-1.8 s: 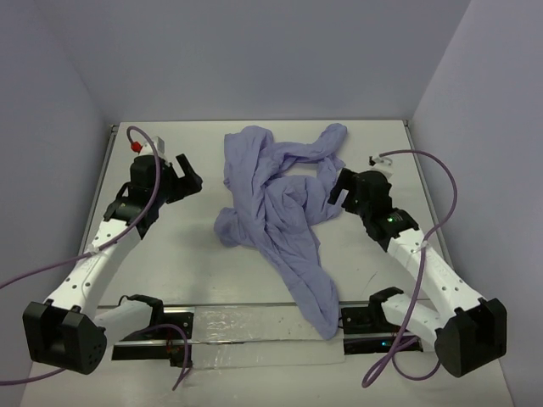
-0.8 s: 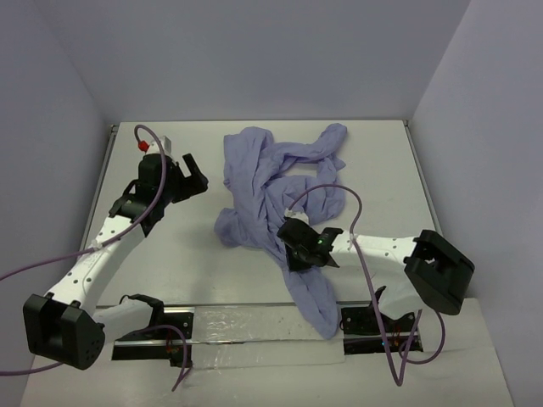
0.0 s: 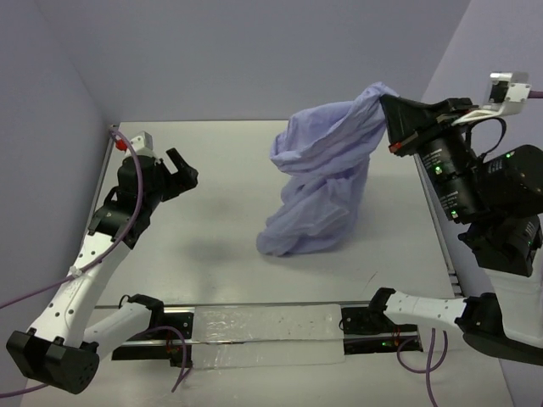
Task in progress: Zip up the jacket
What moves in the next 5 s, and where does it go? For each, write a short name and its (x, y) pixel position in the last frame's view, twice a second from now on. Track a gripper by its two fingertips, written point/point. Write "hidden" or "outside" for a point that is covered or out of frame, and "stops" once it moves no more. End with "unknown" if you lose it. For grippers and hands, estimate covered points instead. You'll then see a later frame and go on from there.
lavender jacket: (324, 176) (336, 197) (338, 209) (338, 211) (338, 211) (336, 210) (339, 203) (341, 200) (342, 202) (343, 203) (336, 203)
robot's left gripper: (169, 182)/(195, 171) (169, 181)/(196, 169) (203, 195)/(228, 189) (282, 241)/(298, 243) (309, 244)/(329, 242) (314, 247)/(314, 247) (241, 170)/(241, 170) (274, 214)/(283, 213) (300, 241)/(317, 242) (305, 240)/(316, 241) (282, 228)/(282, 228)
robot's right gripper: (379, 92)/(379, 92) (314, 79)/(315, 79) (297, 153)/(323, 155) (330, 217)/(354, 223) (346, 208)/(370, 219) (347, 223)/(349, 224) (357, 154)/(357, 154) (375, 161)/(375, 161) (400, 179)/(400, 179) stops

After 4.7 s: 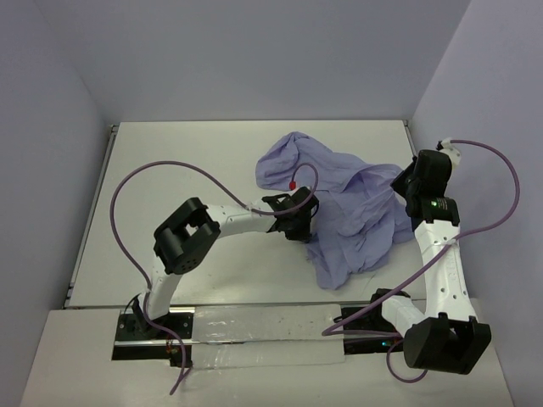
lavender jacket: (343, 203) (333, 203) (307, 204) (297, 204) (289, 206) (285, 209) (289, 208) (295, 206) (295, 210) stops
robot's left gripper: (307, 240)/(307, 240) (259, 207)/(259, 207) (220, 207)/(220, 207) (213, 194)/(213, 194) (205, 195)/(205, 195) (199, 235)/(199, 235) (200, 234)/(200, 234) (199, 234)/(199, 234) (196, 224)/(196, 224) (191, 218)/(191, 218) (191, 232)/(191, 232)
robot's right gripper: (400, 180)/(400, 180) (399, 178)/(399, 178) (373, 164)/(378, 168) (324, 154)/(345, 161) (262, 186)/(285, 185) (252, 183)/(274, 182) (269, 186)/(284, 182) (316, 147)/(316, 147) (321, 145)/(344, 154) (234, 176)/(255, 176) (232, 208)/(255, 208)

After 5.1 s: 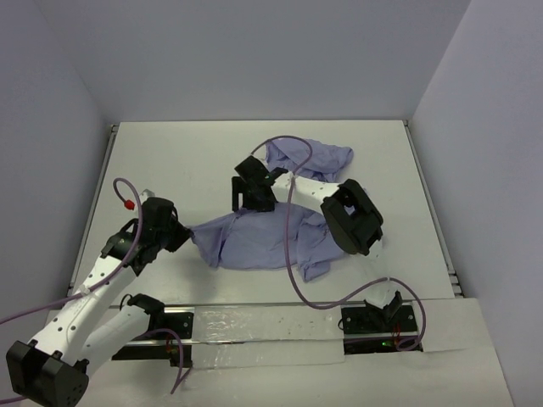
robot's left gripper: (191, 232)/(191, 232) (192, 236)/(192, 236) (192, 235)/(192, 235) (188, 232)/(188, 232) (189, 214)/(189, 214) (227, 238)/(227, 238) (221, 214)/(221, 214) (218, 213)/(218, 213) (217, 209)/(217, 209) (217, 209)/(217, 209) (215, 217)/(215, 217)
robot's right gripper: (236, 210)/(260, 211) (239, 194)/(260, 195) (241, 197)/(259, 198) (246, 192)/(246, 192) (281, 123)/(281, 123) (291, 155)/(305, 161) (254, 214)/(269, 217) (240, 219)/(256, 226) (235, 217)/(248, 226) (237, 214)/(244, 218) (255, 208)/(255, 208)

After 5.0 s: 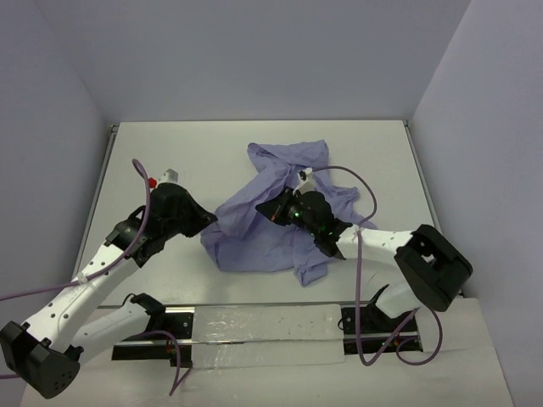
robot's left gripper: (215, 217)/(215, 217) (216, 236)/(237, 225) (239, 240)/(256, 239) (248, 234)/(268, 232) (246, 227)/(264, 224) (247, 228)/(264, 225) (242, 230)/(261, 226) (251, 236)/(265, 236) (252, 229)/(264, 232) (255, 235)/(264, 238) (259, 234)/(264, 235)
robot's right gripper: (257, 207)/(257, 207) (279, 217)/(279, 217) (283, 201)/(283, 201) (287, 208)/(298, 209) (275, 243)/(287, 243) (271, 246)/(280, 246) (276, 240)/(276, 240) (269, 227)/(269, 227) (265, 229)/(265, 229) stops

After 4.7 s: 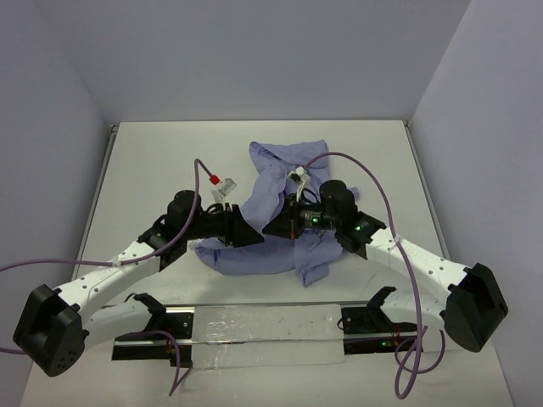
robot's left gripper: (257, 235)/(264, 238) (259, 234)/(264, 235) (260, 232)/(264, 233) (260, 232)/(264, 232) (261, 233)/(261, 233) (257, 228)/(257, 228) (245, 216)/(245, 216) stops
robot's right gripper: (263, 229)/(263, 229) (262, 229)/(262, 229) (262, 229)/(262, 229) (261, 230)/(261, 230) (262, 231)/(262, 231) (274, 216)/(289, 210) (319, 230)/(328, 231) (319, 223)/(327, 226) (316, 224)/(331, 231) (318, 225)/(327, 229) (329, 212)/(329, 212)

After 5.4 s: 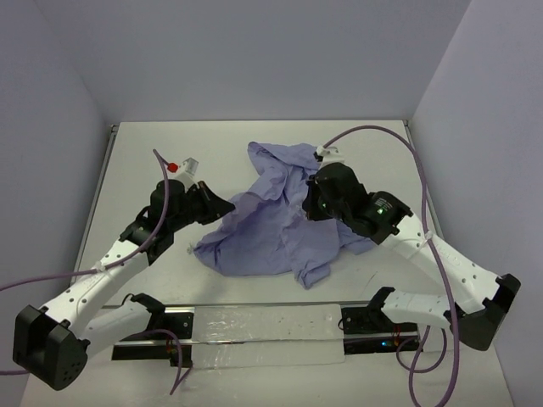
lavender jacket: (288, 217) (288, 218) (288, 219) (288, 219) (288, 218) (288, 217) (297, 210) (303, 209) (300, 214) stops
robot's left gripper: (233, 205)/(233, 205) (223, 205)/(223, 205) (214, 203)/(214, 203) (215, 203)/(215, 203) (215, 203)/(215, 203) (215, 203)/(215, 203) (214, 203)/(214, 203) (219, 204)/(219, 204) (218, 204)/(218, 204) stops
robot's right gripper: (305, 205)/(305, 205) (252, 218)/(259, 213) (298, 218)/(321, 215) (327, 189)/(347, 200) (320, 178)/(332, 191) (324, 178)/(324, 178) (357, 134)/(357, 134) (310, 120)/(327, 127) (305, 153)/(327, 156) (272, 226)/(294, 223) (287, 221)/(287, 221)

